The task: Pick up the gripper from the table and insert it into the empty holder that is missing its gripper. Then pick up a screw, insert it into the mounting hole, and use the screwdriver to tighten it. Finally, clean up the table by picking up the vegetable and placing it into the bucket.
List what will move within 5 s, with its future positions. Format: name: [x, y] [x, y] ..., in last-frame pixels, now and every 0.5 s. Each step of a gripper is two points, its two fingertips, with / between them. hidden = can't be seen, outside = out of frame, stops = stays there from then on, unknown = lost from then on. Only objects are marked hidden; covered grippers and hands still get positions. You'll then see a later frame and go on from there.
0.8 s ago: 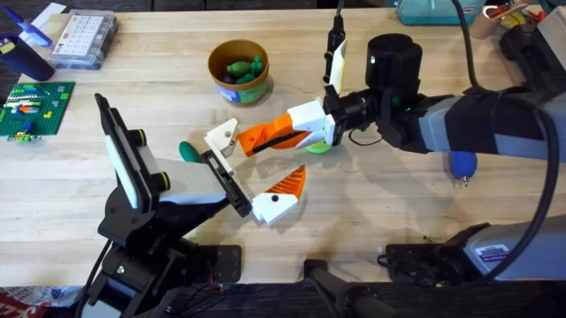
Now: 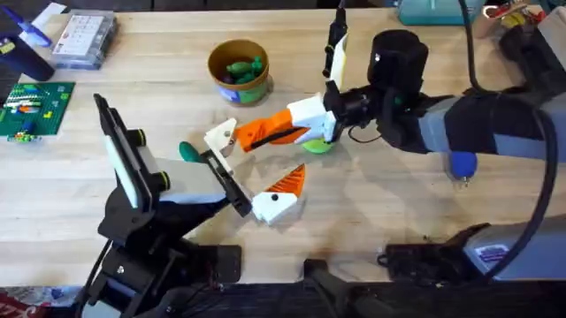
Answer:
orange gripper finger: [257, 133] [252, 131] [247, 129] [242, 130] [240, 129] [235, 127] [238, 127] stops
left gripper: [305, 163]/[235, 119] [302, 159]/[231, 118] [299, 155]/[228, 116] [297, 154]/[225, 116] [296, 152]/[224, 115] [293, 147]/[219, 114] [295, 149]/[222, 115] [295, 149]/[222, 115] [294, 149]/[222, 115] [294, 149]/[222, 115] [297, 153]/[226, 116]
right gripper: [249, 145]/[256, 148] [242, 142]/[248, 145] [233, 140]/[240, 144] [222, 144]/[229, 147] [220, 144]/[228, 146] [217, 142]/[224, 144] stops

